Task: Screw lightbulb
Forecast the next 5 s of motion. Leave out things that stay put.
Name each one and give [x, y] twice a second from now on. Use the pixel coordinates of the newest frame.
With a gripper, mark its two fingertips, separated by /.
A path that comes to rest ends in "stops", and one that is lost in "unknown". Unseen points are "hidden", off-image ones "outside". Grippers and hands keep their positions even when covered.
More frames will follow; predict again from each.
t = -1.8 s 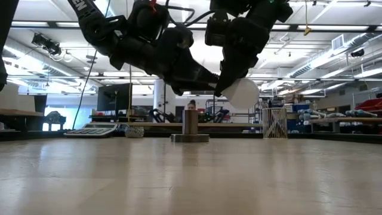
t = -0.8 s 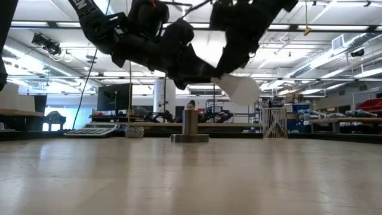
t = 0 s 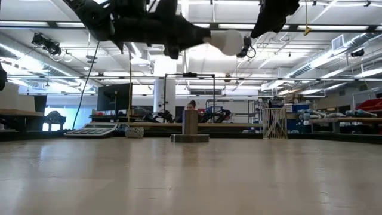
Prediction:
white lightbulb: [225, 42] [221, 34] [216, 27] [211, 20] [206, 14] [200, 8] [201, 5] [206, 3] [208, 2] [208, 3] [209, 6]
robot's left gripper: [208, 37]/[209, 33] [206, 35]/[206, 31] [205, 46]/[205, 42] [207, 40]/[207, 36] [206, 26]/[205, 21] [198, 23]/[197, 19] [199, 22]/[198, 17] [203, 14]/[203, 9] [207, 21]/[207, 16] [208, 25]/[206, 13] [212, 21]/[208, 4]
robot's right gripper: [252, 37]/[252, 38] [238, 44]/[238, 44] [222, 33]/[222, 33] [222, 35]/[222, 35] [214, 35]/[214, 35] [210, 3]/[213, 10] outside/[215, 14] outside/[205, 4] outside/[200, 1] outside outside/[196, 6]

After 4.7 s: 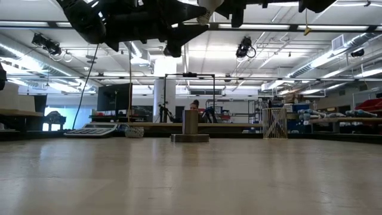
white lightbulb: [208, 4] [210, 7] [211, 11] [206, 25] [193, 49] [189, 77] [191, 92] [192, 95] stops
robot's left gripper: [208, 27]/[206, 12] [215, 25]/[212, 10] [215, 24]/[213, 14] [213, 34]/[213, 27] [199, 58]/[200, 53] [192, 83]/[196, 80] [193, 101]/[197, 98] [194, 103]/[199, 101] stops
robot's right gripper: outside/[198, 0] outside/[195, 10] outside/[196, 16] outside/[198, 7] outside/[201, 4] outside/[200, 9] [197, 1]/[200, 12] [195, 11]/[198, 20] [186, 66]/[187, 67] [192, 81]/[192, 81] [189, 81]/[189, 81]

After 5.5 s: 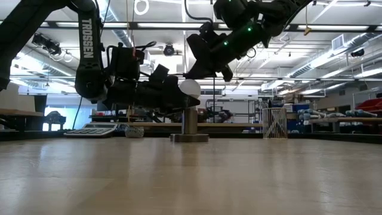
robot's left gripper: [195, 104]/[200, 100] [195, 103]/[200, 100] [195, 103]/[200, 99] [195, 103]/[200, 100] [196, 102]/[201, 98] [195, 102]/[199, 98] [192, 101]/[196, 98] [190, 102]/[194, 98] [190, 101]/[195, 96] [193, 97]/[199, 91] [192, 101]/[198, 96]

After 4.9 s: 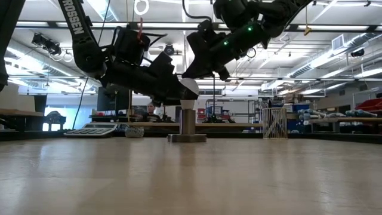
white lightbulb: [187, 94] [187, 93] [196, 95] [232, 109] [267, 122] [294, 131] [304, 131] [268, 130] [265, 131] [259, 129] [252, 126]
robot's left gripper: [192, 101]/[198, 96] [190, 103]/[195, 99] [182, 109]/[186, 106] [183, 115]/[187, 114] [185, 112]/[190, 110] [187, 109]/[191, 107] [187, 96]/[192, 92] [186, 98]/[190, 94] [184, 105]/[187, 101] [185, 100]/[188, 96] [194, 81]/[193, 79]
robot's right gripper: [184, 78]/[184, 78] [185, 79]/[185, 79] [185, 79]/[185, 79] [192, 82]/[193, 82] [261, 111]/[259, 110] [289, 131]/[282, 129] [288, 143]/[284, 142] [254, 123]/[252, 124] [264, 121]/[262, 123] [268, 137]/[266, 135] [260, 131]/[258, 132]

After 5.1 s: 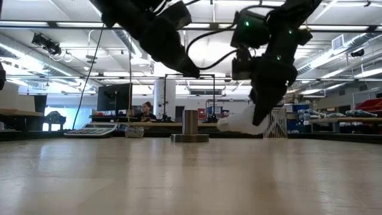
white lightbulb: [246, 121] [220, 83] [218, 81] [222, 75] [225, 60] [223, 34] [210, 19] [207, 25] [203, 31] [199, 30] [198, 29]
robot's left gripper: [199, 75]/[198, 73] [211, 86]/[208, 83] [211, 86]/[210, 84] [217, 78]/[217, 77] [219, 75]/[219, 74] [225, 41]/[225, 36] [213, 31]/[211, 25] [206, 37]/[205, 30] [205, 42]/[204, 36] stops
robot's right gripper: [254, 125]/[252, 127] [227, 85]/[226, 95] [226, 82]/[224, 93] [235, 59]/[232, 71] [246, 4]/[241, 24] [255, 22]/[254, 25] [231, 28]/[231, 28] [211, 22]/[211, 22] [205, 21]/[205, 21] [210, 29]/[210, 29] [204, 30]/[204, 31]

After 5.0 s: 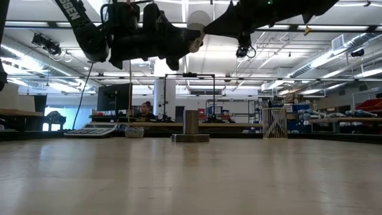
white lightbulb: [198, 29] [195, 44] [191, 71] [190, 88] [190, 91] [195, 95] stops
robot's left gripper: [203, 42]/[201, 35] [201, 54]/[200, 48] [192, 85]/[193, 83] [192, 99]/[195, 97] [192, 101]/[195, 100] [197, 107]/[199, 106] [195, 109]/[199, 109] [195, 109]/[199, 109] [195, 110]/[199, 109] [195, 108]/[200, 108] [197, 108]/[201, 106]
robot's right gripper: [204, 30]/[204, 31] [203, 26]/[203, 26] [204, 28]/[204, 28] [204, 28]/[204, 28] [204, 28]/[204, 28] [204, 28]/[204, 29] [204, 30]/[204, 30] [197, 39]/[197, 39] [191, 80]/[192, 80] [192, 84]/[192, 84] [192, 85]/[193, 85]

